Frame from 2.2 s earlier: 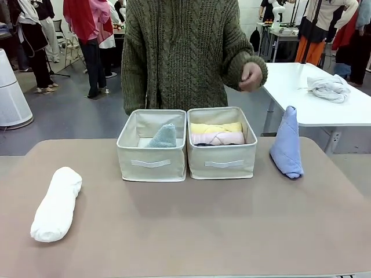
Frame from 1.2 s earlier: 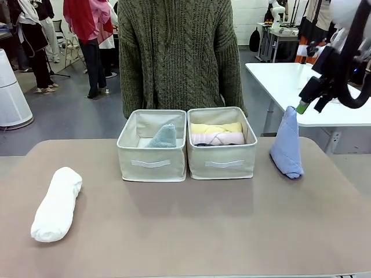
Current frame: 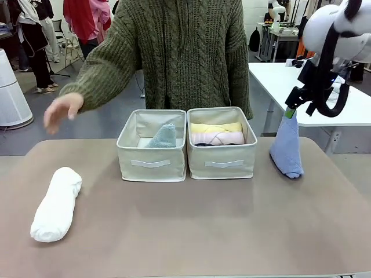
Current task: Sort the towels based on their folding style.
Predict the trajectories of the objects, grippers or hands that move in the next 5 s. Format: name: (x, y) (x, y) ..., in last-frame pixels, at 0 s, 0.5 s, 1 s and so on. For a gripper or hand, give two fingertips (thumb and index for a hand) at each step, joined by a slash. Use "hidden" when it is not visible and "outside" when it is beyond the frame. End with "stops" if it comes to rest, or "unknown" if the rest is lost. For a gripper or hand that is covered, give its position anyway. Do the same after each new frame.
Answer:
white rolled towel: (57, 205) (57, 205) (56, 205) (55, 197) (63, 140) (93, 68) (157, 48) (210, 74) (217, 104) (224, 134) (223, 142)
blue triangle-folded towel: (288, 146) (288, 146) (288, 146) (288, 146) (287, 146) (289, 143) (298, 123) (308, 97) hidden hidden hidden
hand on the left: (71, 118)/(47, 127) (71, 152)/(44, 161) (71, 186)/(42, 194) (70, 191)/(39, 196) (75, 141)/(50, 147) (96, 74)/(86, 84) (152, 47)/(155, 58) (203, 69)/(206, 77) (204, 100)/(207, 110) (204, 132)/(208, 142) (208, 140)/(213, 146)
hand on the right: outside outside outside outside outside outside (227, 101)/(228, 107) (221, 100)/(221, 107) (219, 114)/(221, 122) (217, 129)/(221, 138) (219, 132)/(224, 141)
robot's right gripper: (308, 115)/(288, 118) (305, 114)/(285, 118) (303, 119)/(283, 122) (295, 124)/(286, 124) (293, 125)/(286, 126) (290, 125)/(287, 125) (306, 92)/(304, 92) (309, 66)/(308, 66) outside outside outside

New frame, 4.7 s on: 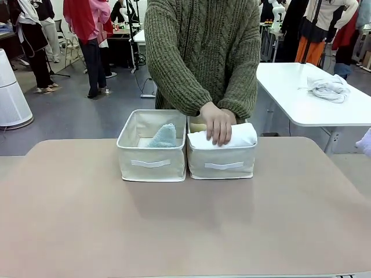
white rolled towel: (223, 138) (223, 145) (222, 151) (222, 155) stops
blue triangle-folded towel: hidden hidden hidden hidden hidden hidden (358, 109) (252, 94) (249, 97) (228, 96) (196, 86)
hand on the left: (208, 139)/(214, 144) (209, 141)/(212, 148) (206, 145)/(210, 151) (204, 144)/(208, 149) (203, 135)/(209, 142) (191, 94)/(200, 103) (143, 108)/(137, 115) outside outside outside outside
hand on the right: (218, 130)/(223, 140) (220, 133)/(225, 142) (222, 136)/(228, 144) (224, 135)/(230, 142) (225, 127)/(229, 135) (250, 85)/(253, 97) (245, 118)/(249, 125) outside outside outside outside
robot's right gripper: outside outside outside outside outside outside outside (261, 64)/(262, 66) (255, 68)/(255, 70) (238, 70)/(239, 72) (197, 60)/(197, 62)

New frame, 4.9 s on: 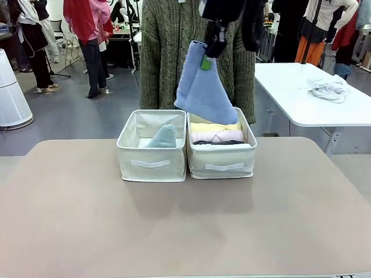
blue triangle-folded towel: (203, 88) (168, 76) (161, 85) (155, 94) (150, 103) (152, 111) (154, 115) (153, 118) (152, 121) (152, 129) (152, 135)
robot's right gripper: (202, 64)/(203, 66) (168, 54)/(169, 57) (160, 64)/(160, 66) (159, 63)/(160, 66) (150, 85)/(151, 87) (151, 91)/(152, 94) (153, 96)/(153, 99) (154, 99)/(154, 102) (151, 103)/(151, 105) (152, 113)/(152, 115) (151, 120)/(152, 122)

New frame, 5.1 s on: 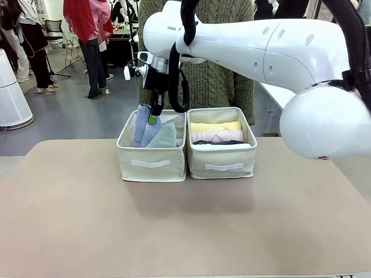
robot's right gripper: (151, 121)/(152, 123) (151, 124)/(151, 126) (151, 127)/(151, 128) (149, 130)/(149, 133) (148, 126)/(149, 133) (149, 123)/(150, 133) (149, 120)/(150, 131) (148, 118)/(150, 129) (153, 100)/(153, 111) (173, 80)/(172, 89) (205, 85)/(202, 96)

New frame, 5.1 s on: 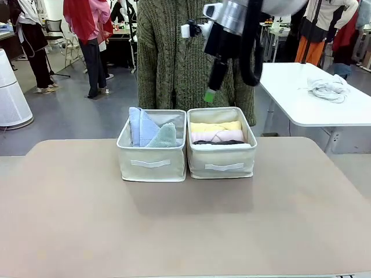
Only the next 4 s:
robot's right gripper: (211, 90)/(208, 101) (218, 93)/(215, 106) (218, 94)/(215, 106) (219, 94)/(215, 106) (232, 86)/(235, 98) (294, 60)/(306, 70) (335, 86)/(345, 94) outside outside

